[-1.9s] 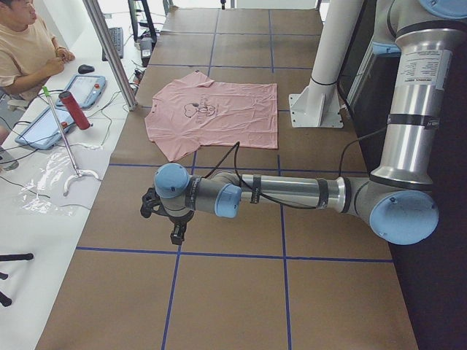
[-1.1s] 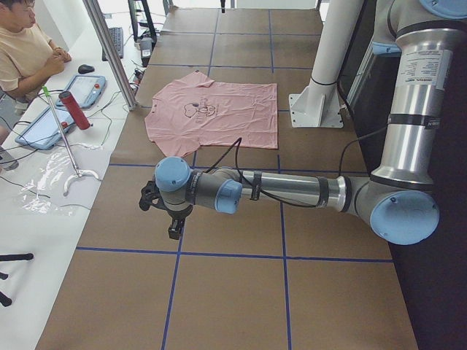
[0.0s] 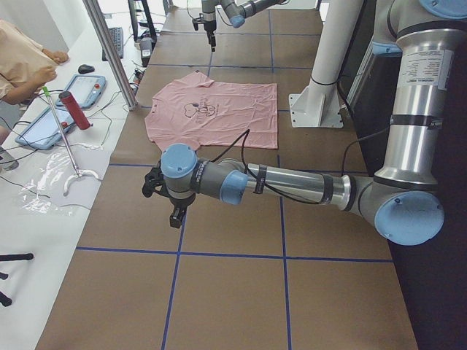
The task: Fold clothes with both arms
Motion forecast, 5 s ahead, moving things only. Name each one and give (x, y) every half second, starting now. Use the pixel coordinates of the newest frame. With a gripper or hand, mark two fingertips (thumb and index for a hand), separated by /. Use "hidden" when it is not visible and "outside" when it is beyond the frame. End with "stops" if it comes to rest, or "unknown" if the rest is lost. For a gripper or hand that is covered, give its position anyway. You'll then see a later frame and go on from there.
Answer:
robot's left gripper: (180, 222)/(189, 199) (180, 222)/(189, 198) (180, 221)/(190, 197) (182, 223)/(191, 199) (183, 224)/(192, 200) (184, 225)/(193, 201) (185, 225)/(194, 201) (181, 220)/(191, 196) (177, 197)/(185, 175) (177, 164)/(180, 146) (172, 163)/(175, 149)
robot's right gripper: (209, 58)/(208, 51) (193, 69)/(196, 63) (194, 73)/(197, 67) (195, 75)/(197, 72) (195, 74)/(195, 74) (194, 79)/(194, 79) (186, 88)/(186, 88) (182, 90)/(183, 88) (183, 85)/(188, 79) (200, 64)/(203, 61) (208, 53)/(211, 51)

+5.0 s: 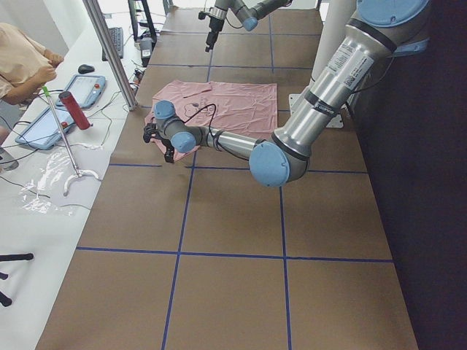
hand on the left: (53, 68)/(56, 72) (53, 68)/(56, 72) (53, 68)/(56, 72) (53, 68)/(56, 72) (53, 68)/(56, 72) (53, 67)/(56, 72) (52, 60)/(57, 64) (52, 50)/(57, 54) (49, 47)/(55, 50) stops
hand on the right: (53, 63)/(58, 65) (53, 63)/(58, 65) (53, 63)/(58, 65) (53, 63)/(58, 65) (53, 63)/(58, 65) (53, 63)/(58, 65) (55, 60)/(61, 62) (59, 57)/(65, 59) (54, 54)/(60, 58) (49, 51)/(54, 58) (49, 52)/(54, 58)
robot's left gripper: (172, 162)/(176, 148) (169, 166)/(173, 154) (169, 164)/(171, 158) (169, 163)/(171, 158) (171, 162)/(172, 159) (170, 144)/(170, 144) (180, 124)/(180, 124) (175, 125)/(175, 125) (178, 125)/(179, 115) (204, 123)/(204, 107) (214, 129)/(212, 113)
robot's right gripper: (207, 54)/(211, 51) (208, 53)/(212, 51) (208, 53)/(212, 51) (208, 53)/(212, 51) (208, 53)/(212, 51) (208, 53)/(212, 51) (208, 54)/(212, 52) (208, 55)/(212, 52) (209, 57)/(213, 54) (226, 76)/(233, 74) (258, 88)/(265, 83)

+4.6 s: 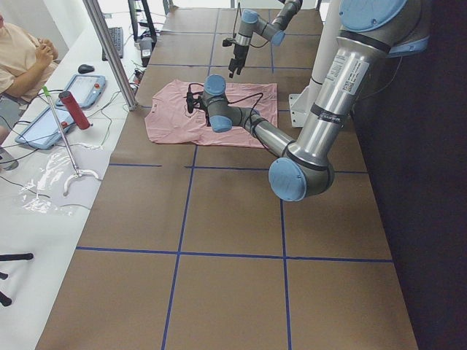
hand on the left: (45, 44)/(51, 48) (46, 45)/(52, 48) (47, 46)/(53, 48) outside outside outside outside outside (64, 47)/(70, 51) stops
hand on the right: (48, 51)/(53, 58) (49, 52)/(54, 58) (51, 53)/(56, 59) (51, 53)/(56, 57) (52, 50)/(57, 53) (52, 48)/(58, 48) (54, 49)/(59, 50) (56, 52)/(61, 54) stops
robot's left gripper: (207, 123)/(206, 108) (214, 130)/(212, 114) (214, 132)/(213, 116) (214, 132)/(213, 115) (214, 131)/(213, 114) (219, 129)/(216, 112) (255, 135)/(249, 120) (277, 143)/(270, 130) (279, 148)/(272, 135) (278, 151)/(272, 139) (278, 151)/(273, 141)
robot's right gripper: (229, 78)/(236, 75) (260, 88)/(267, 84) (270, 88)/(275, 84) (272, 88)/(278, 83) (275, 87)/(277, 85) (278, 85)/(278, 85) (276, 82)/(276, 82) stops

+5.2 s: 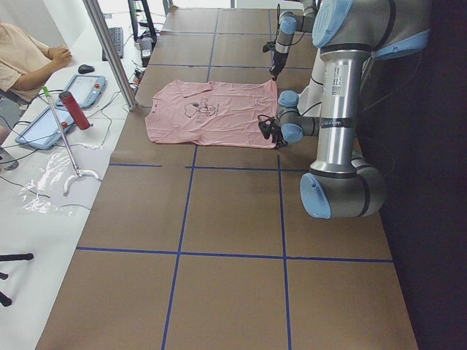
pink T-shirt: (211, 114) (214, 114) (216, 114) (219, 113) (211, 113) (203, 113) (199, 113) stops
robot's left gripper: (277, 148)/(274, 142) (276, 144)/(276, 143) (287, 131)/(287, 130) (280, 123)/(279, 122) (234, 126)/(233, 126) (201, 138)/(200, 137) (190, 136)/(190, 136) (181, 139)/(181, 139) (179, 141)/(179, 140) (180, 136)/(179, 125) (192, 133)/(187, 117)
robot's right gripper: (274, 81)/(275, 81) (274, 81)/(274, 81) (280, 74)/(281, 74) (270, 72)/(270, 72) (232, 77)/(232, 77) (203, 74)/(203, 74) (193, 77)/(193, 77) (191, 79)/(191, 79) (189, 81)/(191, 79) (187, 78)/(195, 74) (209, 78)/(216, 74)

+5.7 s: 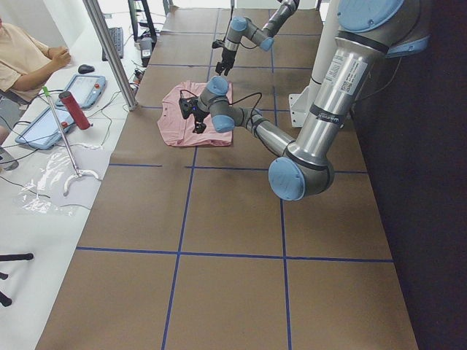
pink T-shirt: (196, 114) (196, 114) (196, 114) (196, 114) (211, 107) (230, 102) (245, 98) stops
robot's left gripper: (194, 132)/(189, 115) (193, 131)/(189, 115) (193, 131)/(189, 114) (193, 130)/(189, 114) (194, 126)/(190, 109) (200, 118)/(196, 100) (217, 112)/(211, 95) (238, 125)/(231, 111) (247, 134)/(240, 123) stops
robot's right gripper: (218, 80)/(226, 77) (224, 82)/(230, 79) (227, 85)/(233, 82) (230, 84)/(230, 84) (249, 72)/(249, 72) (285, 68)/(285, 68) (277, 67)/(281, 64) (238, 61)/(245, 59) (229, 59)/(236, 57) stops

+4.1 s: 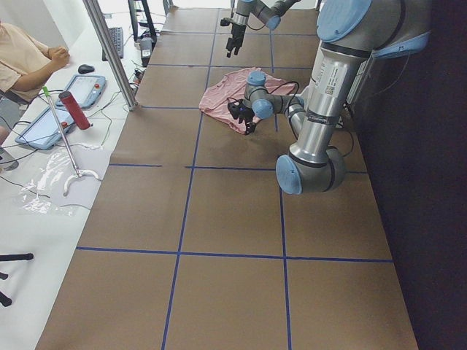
pink T-shirt: (245, 98) (245, 98) (245, 98) (245, 98) (245, 98) (239, 101) (229, 105) (217, 111) stops
hand on the left: (62, 50)/(68, 52) (62, 50)/(68, 52) (62, 50)/(68, 52) (62, 50)/(68, 52) (61, 48)/(67, 51) (20, 29)/(24, 25) (6, 22)/(9, 17) (2, 20)/(4, 14) stops
robot's left gripper: (247, 134)/(241, 124) (246, 135)/(241, 125) (245, 135)/(240, 126) (245, 135)/(240, 128) (241, 132)/(240, 130) (226, 131)/(226, 130) (188, 123)/(188, 123) (168, 123)/(167, 123) (171, 132)/(169, 124) (177, 131)/(176, 122) (178, 130)/(176, 122)
robot's right gripper: (229, 59)/(236, 57) (229, 60)/(235, 57) (229, 61)/(236, 58) (229, 61)/(236, 59) (229, 62)/(236, 59) (229, 62)/(236, 59) (228, 61)/(235, 59) (227, 61)/(233, 59) (225, 70)/(232, 67) (243, 93)/(247, 85) (255, 102)/(256, 91)

